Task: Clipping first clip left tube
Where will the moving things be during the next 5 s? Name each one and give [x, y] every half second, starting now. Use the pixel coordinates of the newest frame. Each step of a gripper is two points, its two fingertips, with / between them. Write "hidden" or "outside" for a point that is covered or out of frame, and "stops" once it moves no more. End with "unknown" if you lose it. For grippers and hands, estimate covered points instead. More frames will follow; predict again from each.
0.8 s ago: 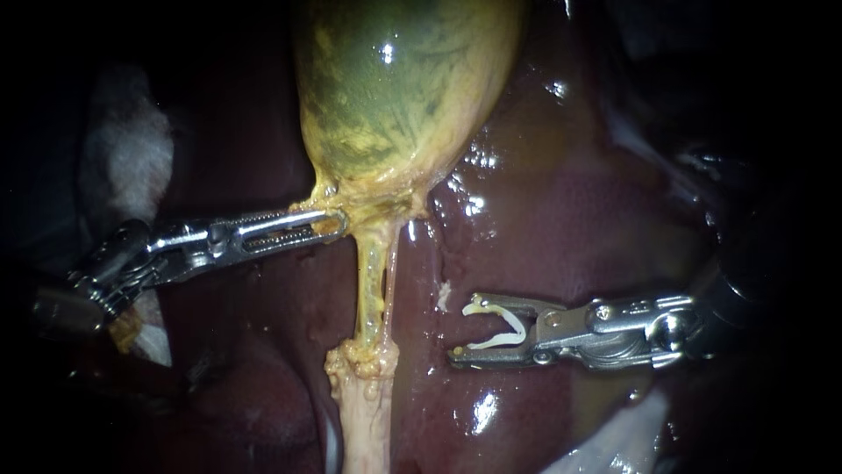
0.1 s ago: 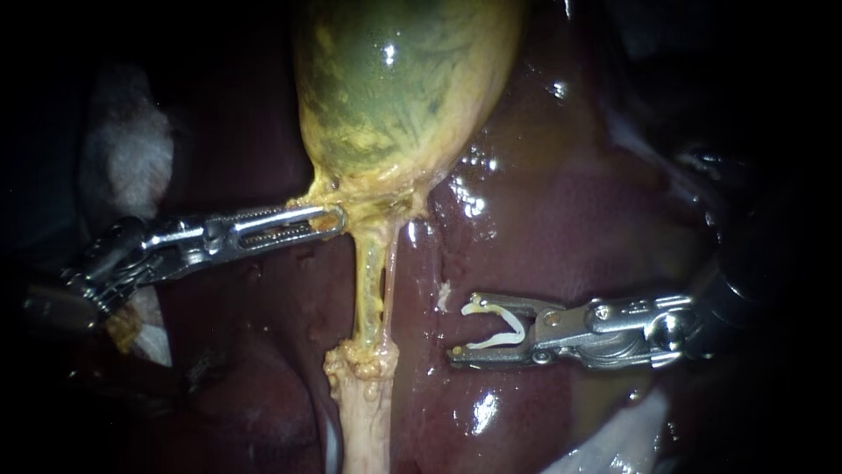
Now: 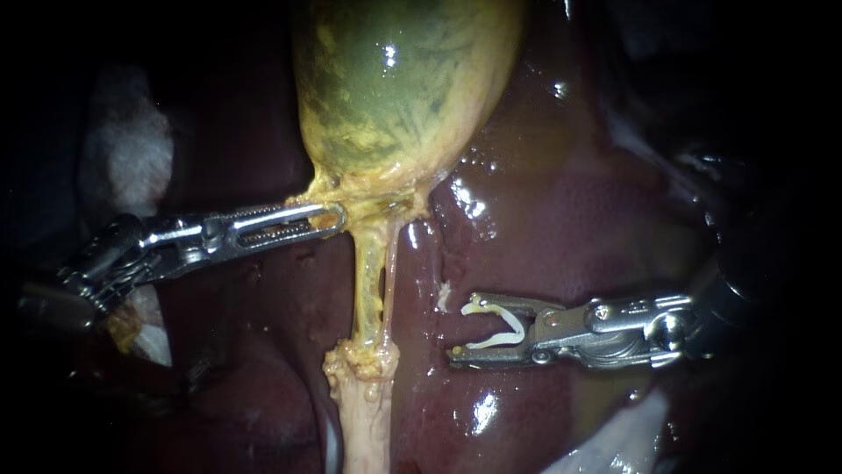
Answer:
white surgical clip: [496, 325] [469, 323] [426, 317] [398, 311] [395, 308] [398, 308] [384, 308] [364, 311] [351, 315] [350, 321] [350, 325]
left gripper: [343, 212]/[345, 222] [332, 200]/[333, 210] stops
right gripper: [468, 296]/[447, 354] [440, 293]/[417, 351] [399, 287]/[373, 346] [373, 280]/[343, 337] [372, 280]/[341, 335] [375, 280]/[346, 337] [368, 283]/[334, 331] [346, 288]/[313, 331] [330, 294]/[299, 334] [326, 304]/[307, 330] [322, 311]/[314, 323]

